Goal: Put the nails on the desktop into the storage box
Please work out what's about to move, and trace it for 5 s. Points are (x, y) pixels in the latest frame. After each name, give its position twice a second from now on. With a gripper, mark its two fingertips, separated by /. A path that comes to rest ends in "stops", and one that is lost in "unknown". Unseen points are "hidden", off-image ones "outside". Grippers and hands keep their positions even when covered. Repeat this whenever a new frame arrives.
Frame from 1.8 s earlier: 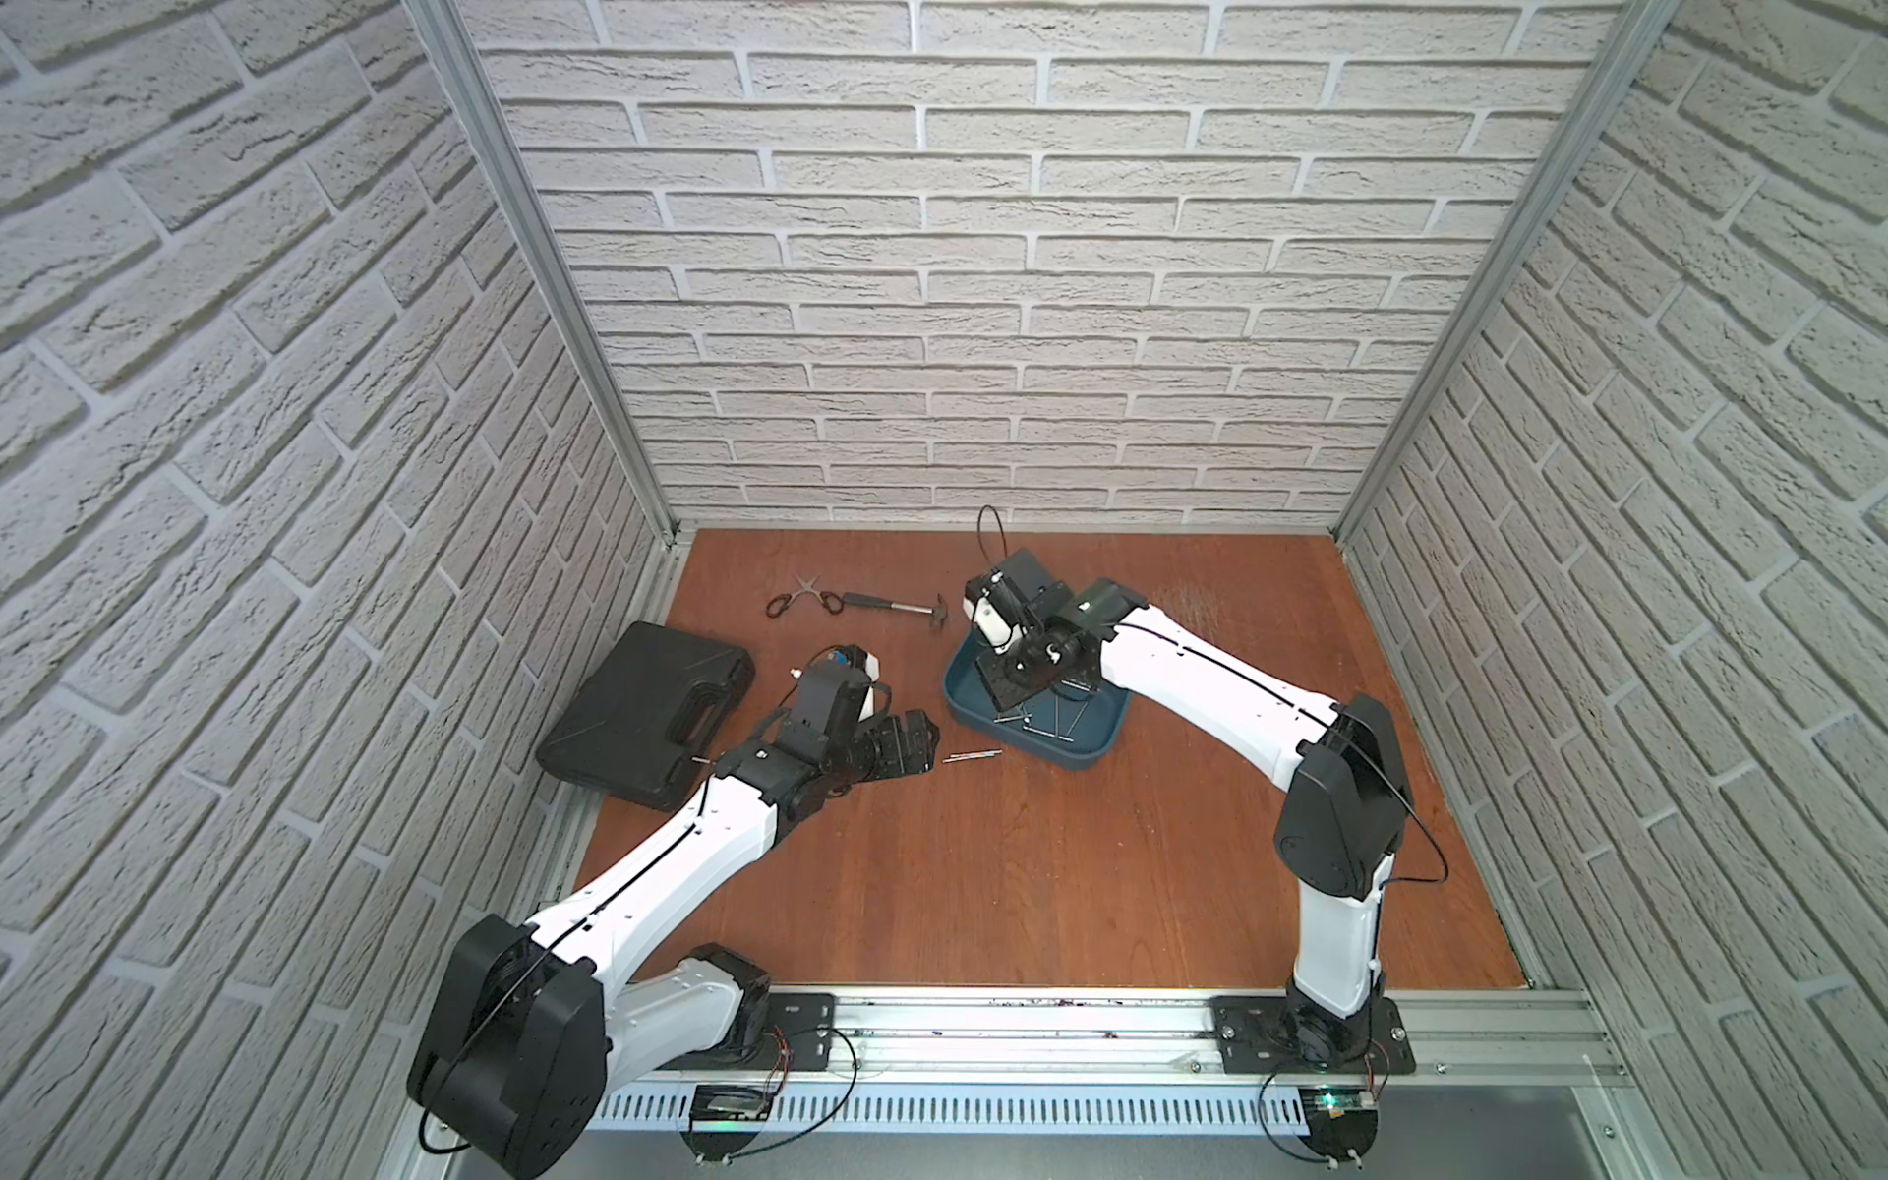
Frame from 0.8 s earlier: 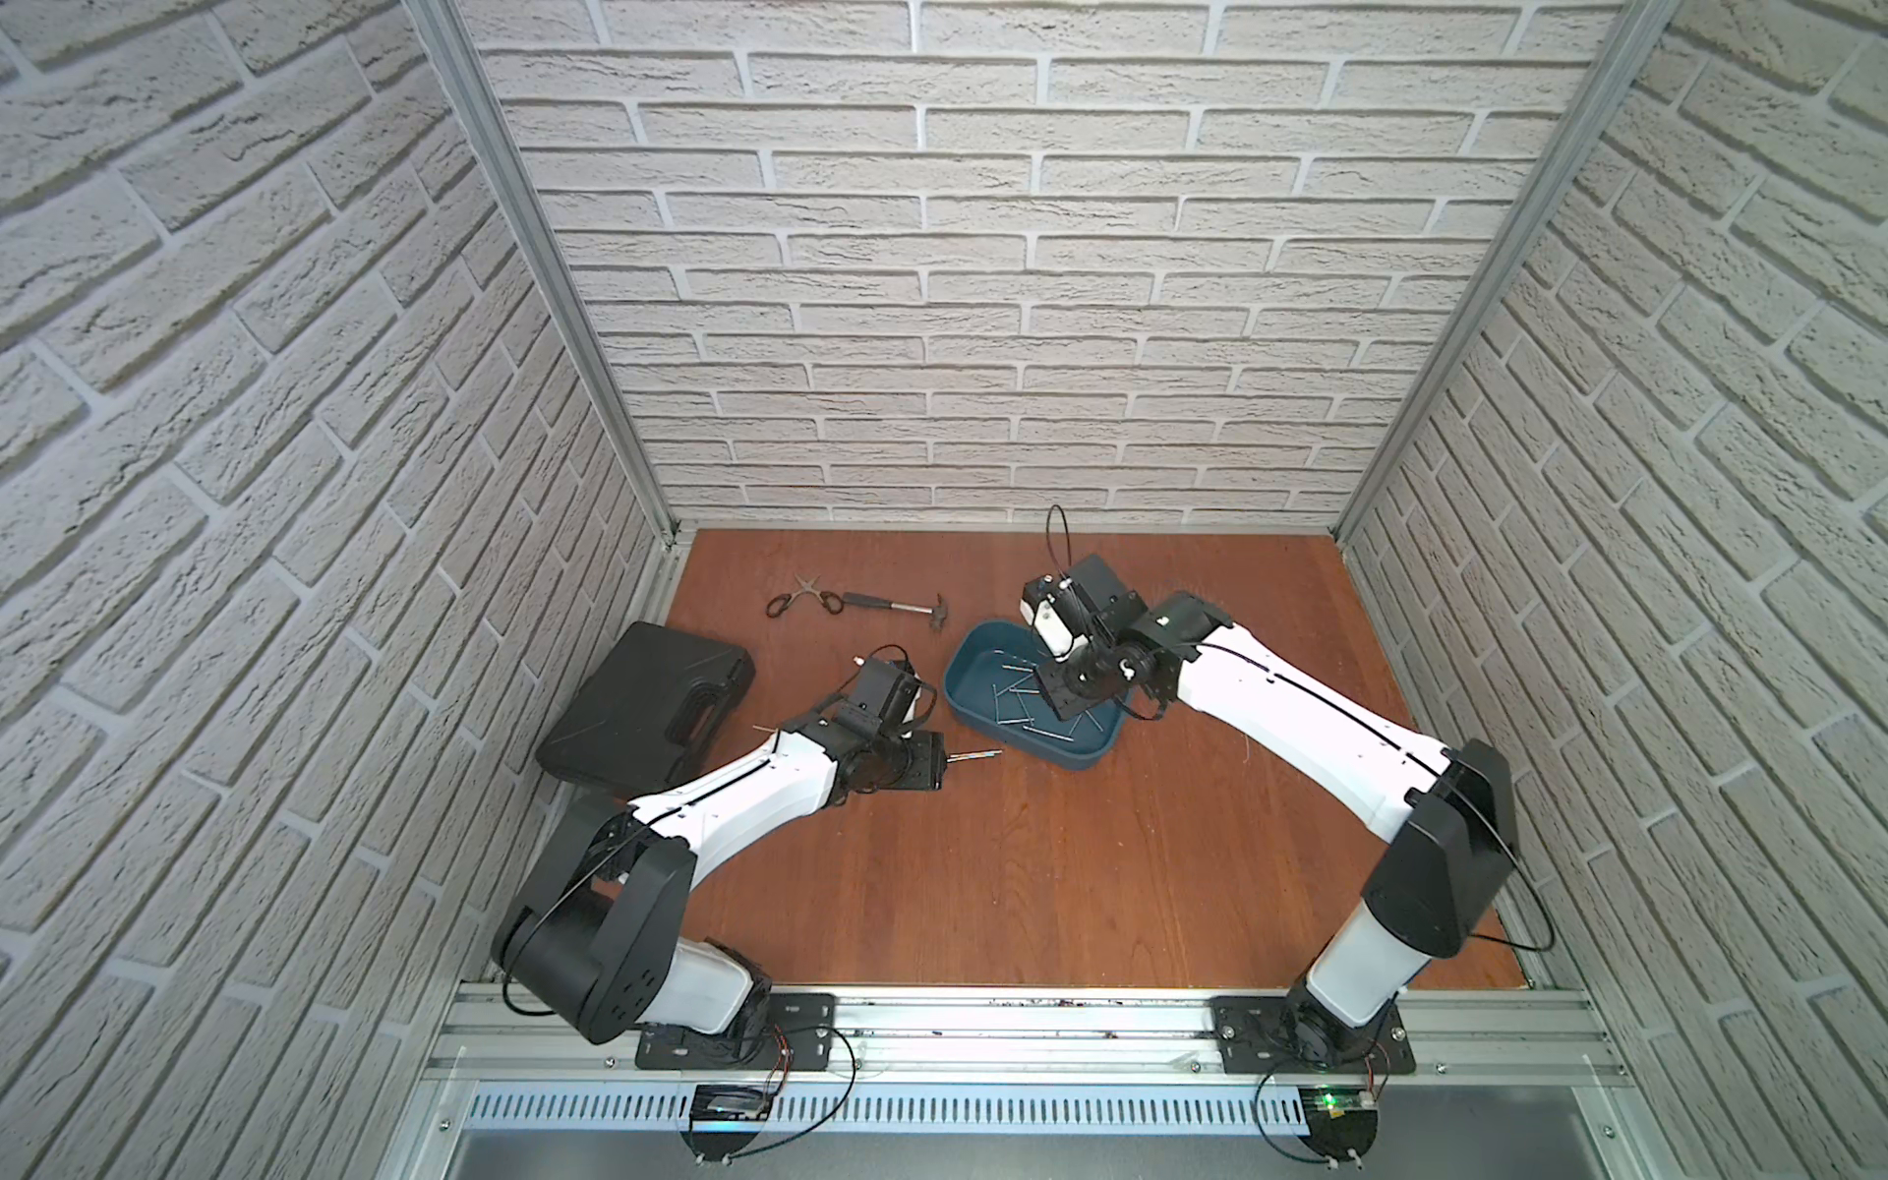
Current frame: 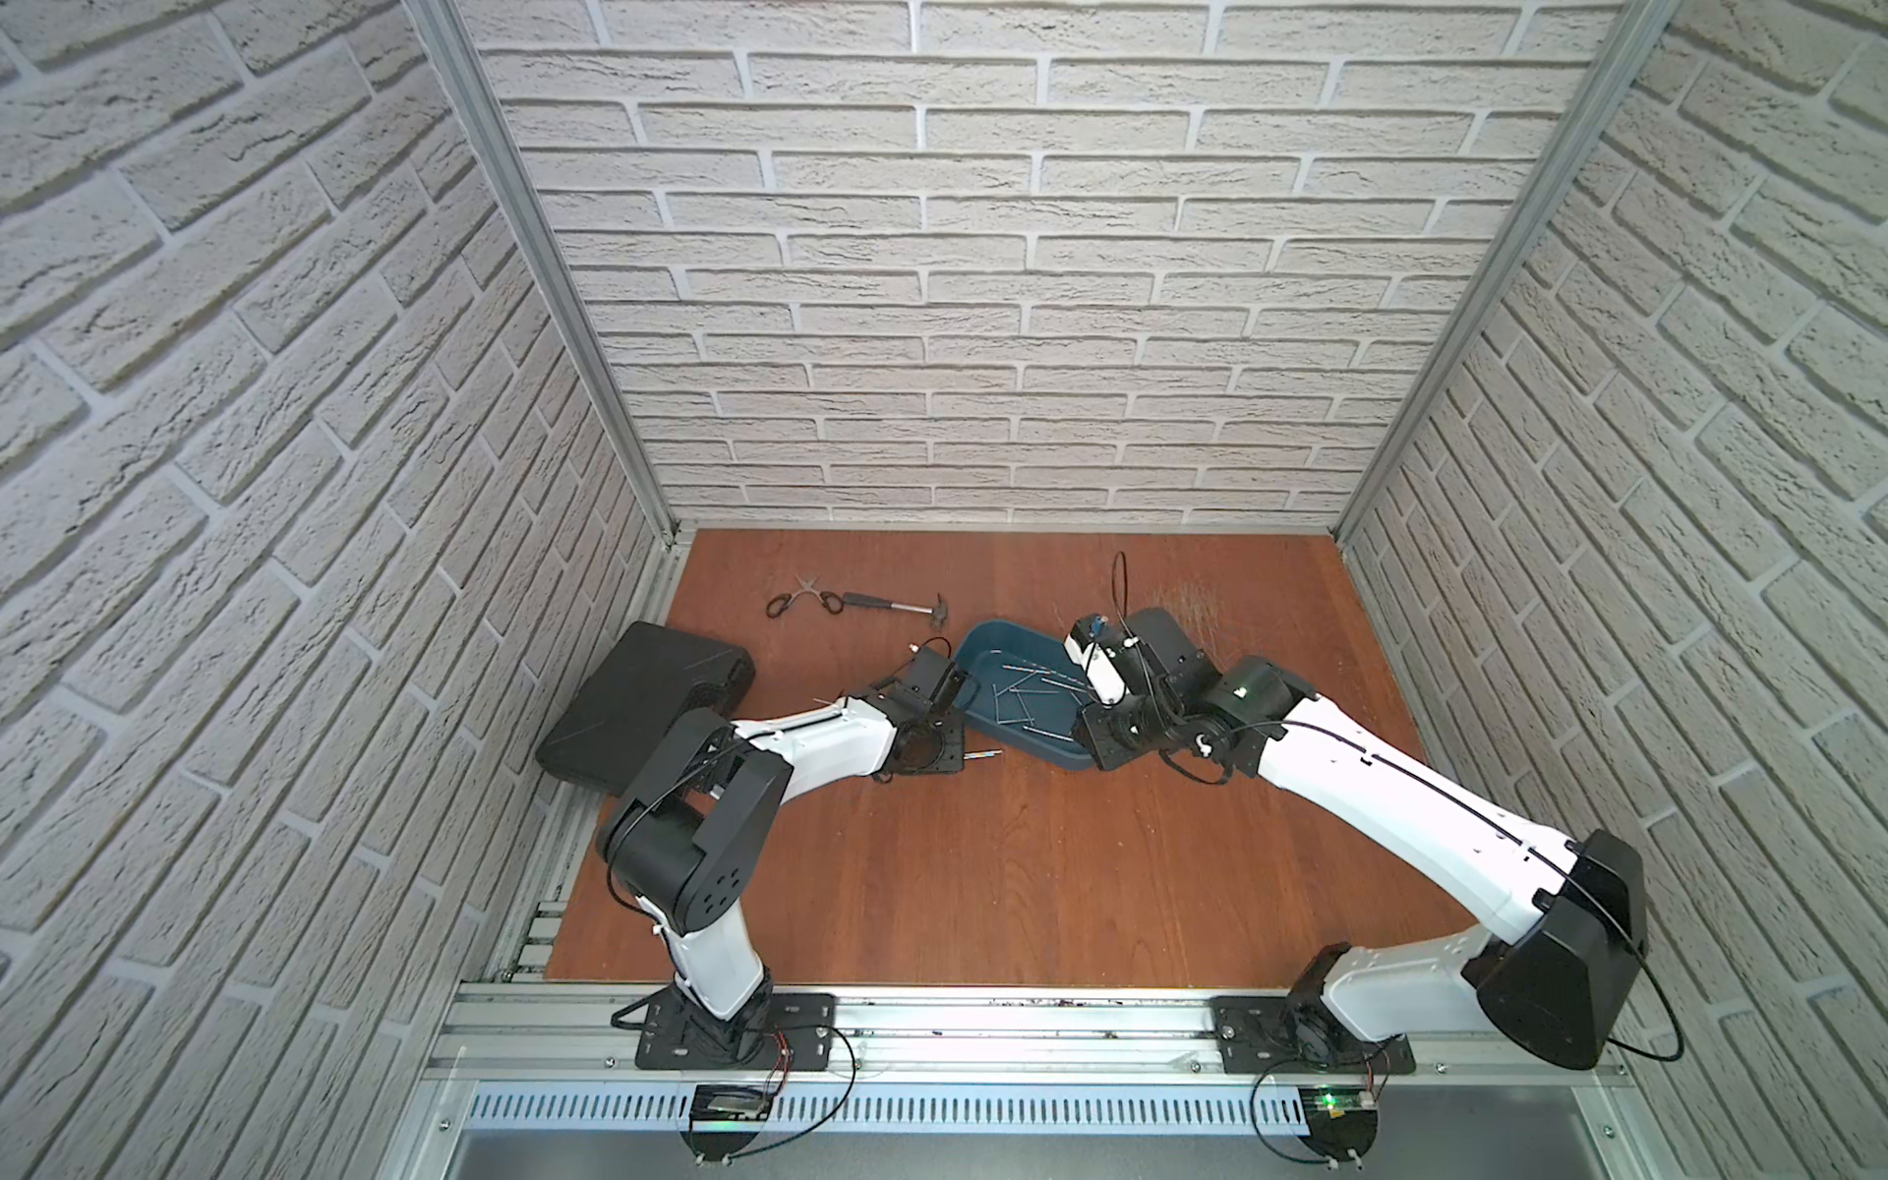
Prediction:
robot's left gripper: (932, 756)/(953, 755) (938, 757)/(953, 756) (942, 761)/(951, 760) (945, 767)/(945, 767) (918, 779)/(950, 778) (939, 770)/(975, 783) (968, 774)/(992, 786) (982, 786)/(982, 786) (957, 806)/(957, 806) (952, 781)/(958, 783) (943, 808)/(959, 817)
robot's right gripper: (1075, 734)/(1096, 725) (1084, 743)/(1105, 733) (1085, 744)/(1105, 735) (1086, 748)/(1107, 739) (1087, 753)/(1108, 744) (1088, 752)/(1109, 743) (1095, 753)/(1116, 744) (1097, 750)/(1118, 742) (1080, 772)/(1100, 764) (1058, 784)/(1077, 776) (1057, 784)/(1077, 777)

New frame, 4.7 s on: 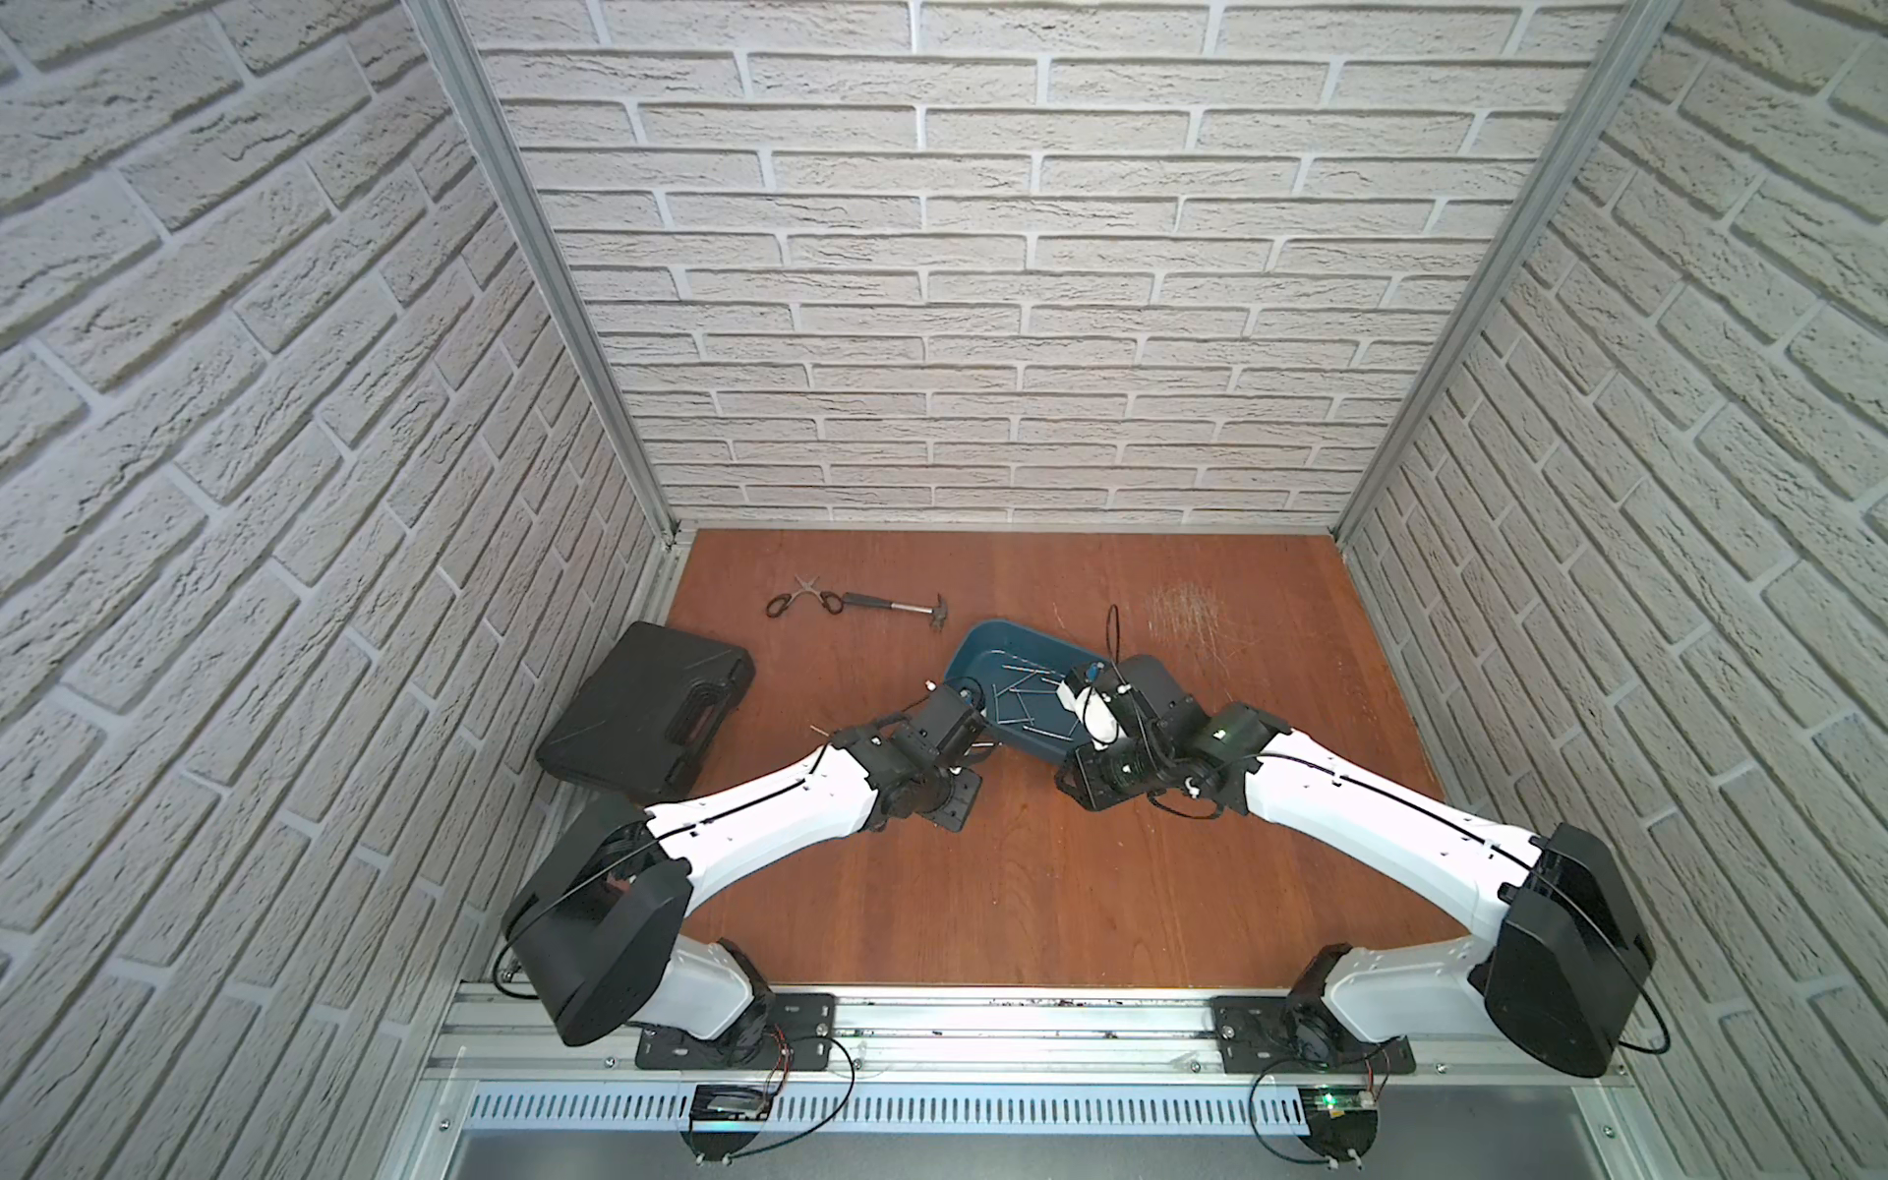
robot's left gripper: (947, 789)/(963, 796) (937, 817)/(952, 826) (933, 828)/(947, 836) (944, 827)/(946, 829) (935, 836)/(935, 836) (971, 749)/(972, 749) (978, 694)/(1007, 706) (952, 656)/(997, 672) (911, 740)/(953, 757) (938, 738)/(976, 755) (947, 742)/(983, 759)
robot's right gripper: (1057, 784)/(1077, 777) (1057, 785)/(1076, 778) (1056, 786)/(1076, 779) (1057, 786)/(1076, 779) (1060, 785)/(1080, 777) (1076, 777)/(1096, 769) (1107, 763)/(1130, 755) (1103, 778)/(1125, 770) (1085, 783)/(1107, 775) stops

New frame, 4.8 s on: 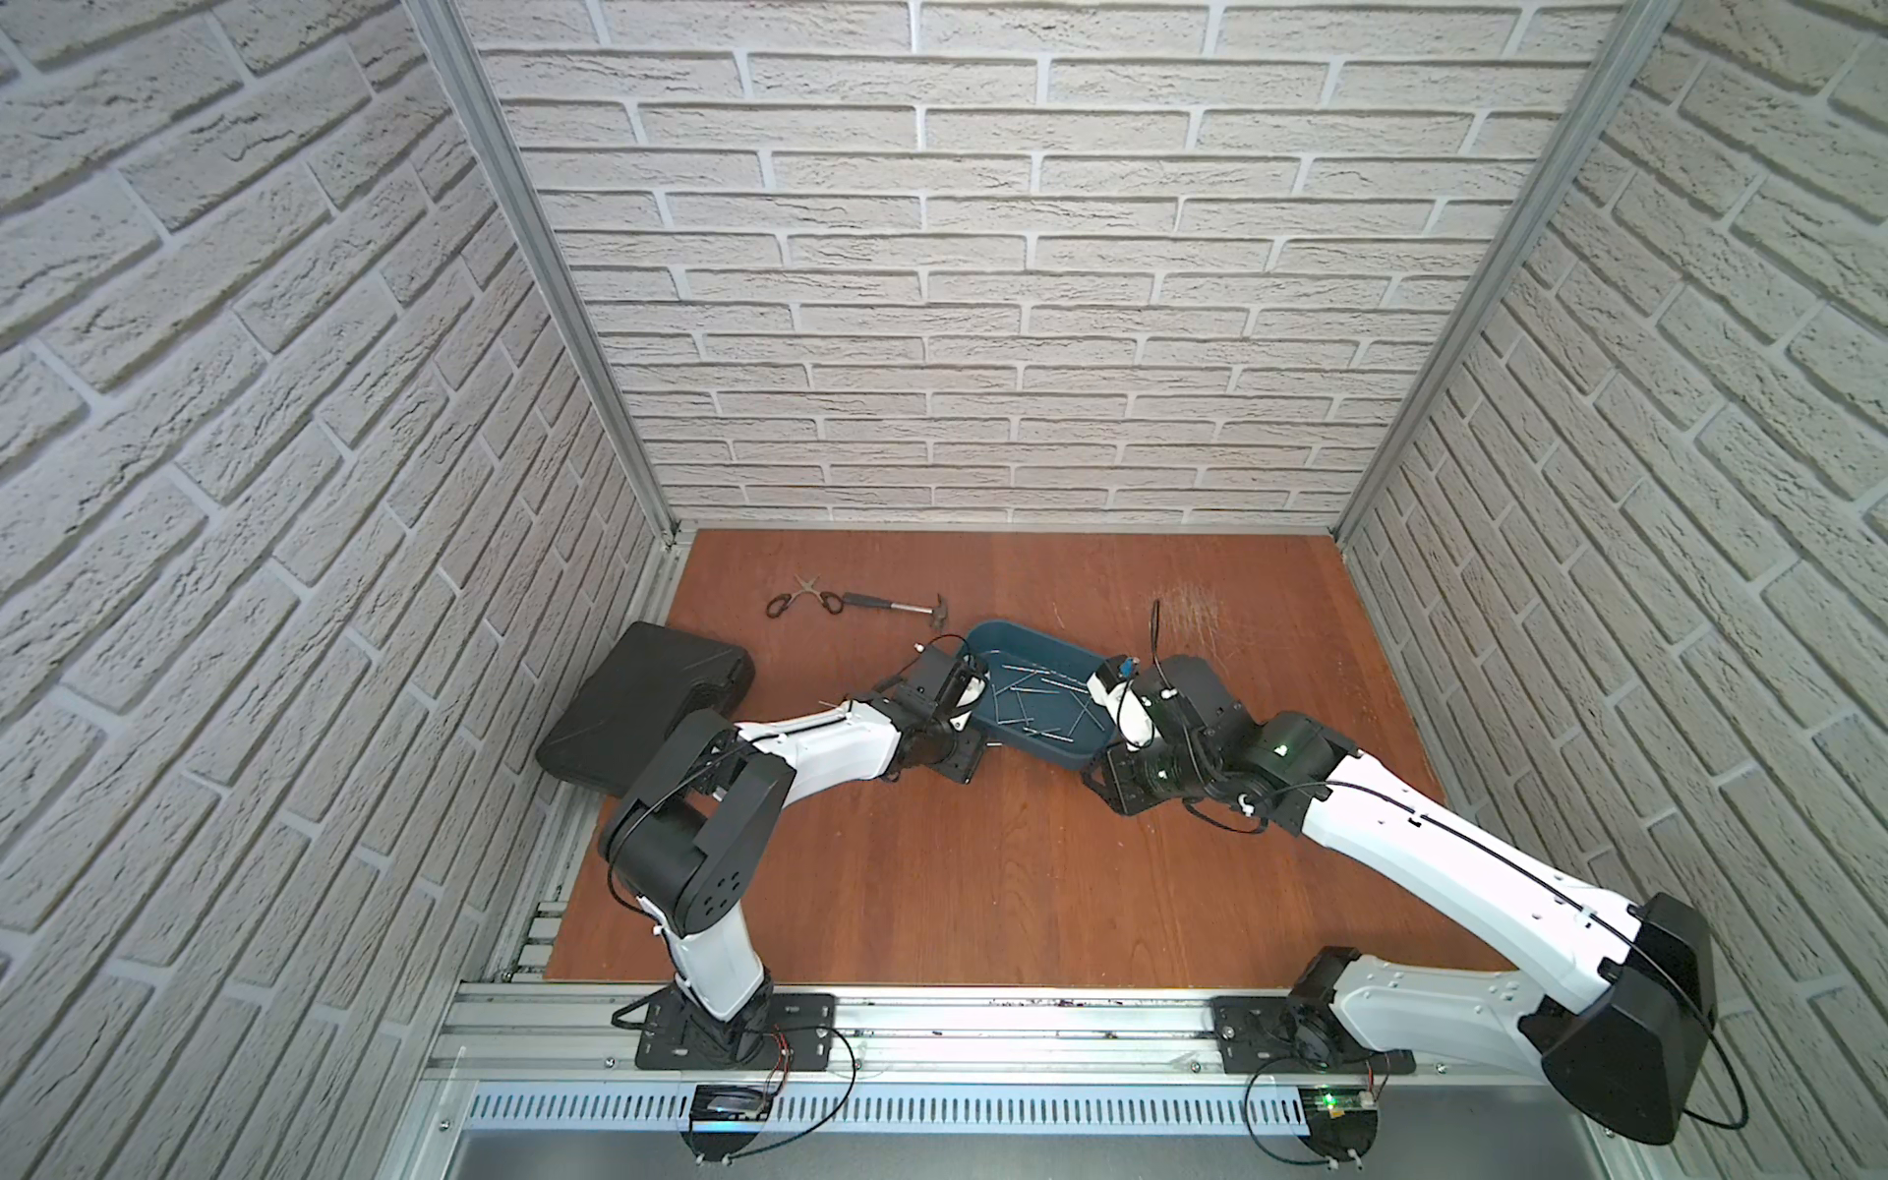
robot's left gripper: (945, 739)/(981, 756) (957, 745)/(983, 758) (971, 769)/(984, 776) (986, 778)/(987, 778) (991, 807)/(991, 807) (959, 828)/(960, 828) (942, 784)/(961, 794) (932, 815)/(957, 828) (947, 830)/(972, 843) (977, 839)/(1000, 850) (994, 830)/(1021, 840)

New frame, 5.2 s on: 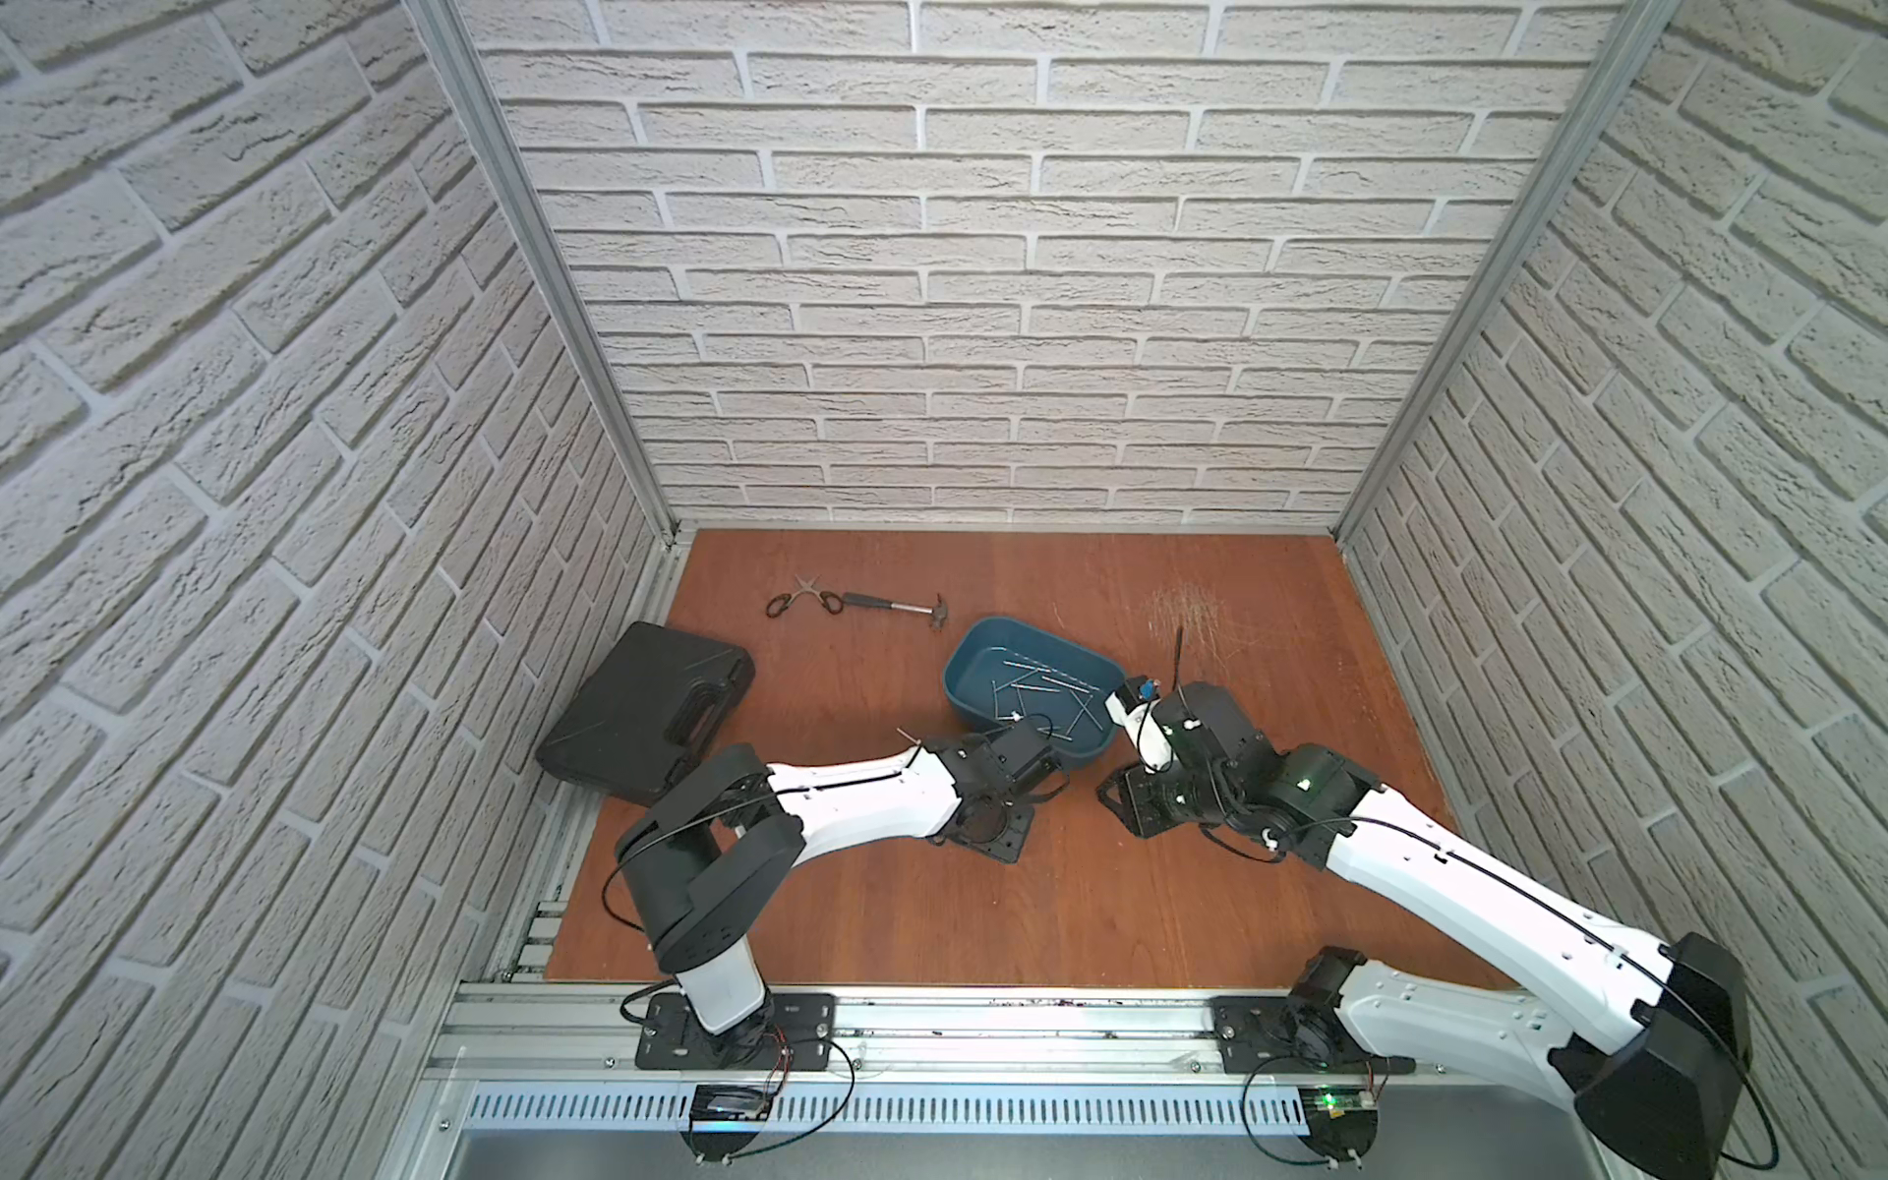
robot's left gripper: (984, 831)/(1011, 841) (893, 810)/(931, 813) (877, 827)/(918, 831) (877, 833)/(917, 838) (877, 833)/(917, 837) (878, 835)/(918, 838) (878, 824)/(919, 827) (855, 750)/(928, 754) (828, 603)/(913, 619) (705, 717)/(779, 709) (708, 706)/(776, 700)
robot's right gripper: (1099, 795)/(1120, 788) (1035, 843)/(1054, 834) (1005, 835)/(1027, 826) (1013, 833)/(1022, 829) (1012, 846)/(1012, 846) (1011, 826)/(1012, 826) (1033, 690)/(1033, 690) (1041, 664)/(1083, 651) (1142, 614)/(1227, 597) (1214, 711)/(1286, 712) (1212, 695)/(1282, 699)

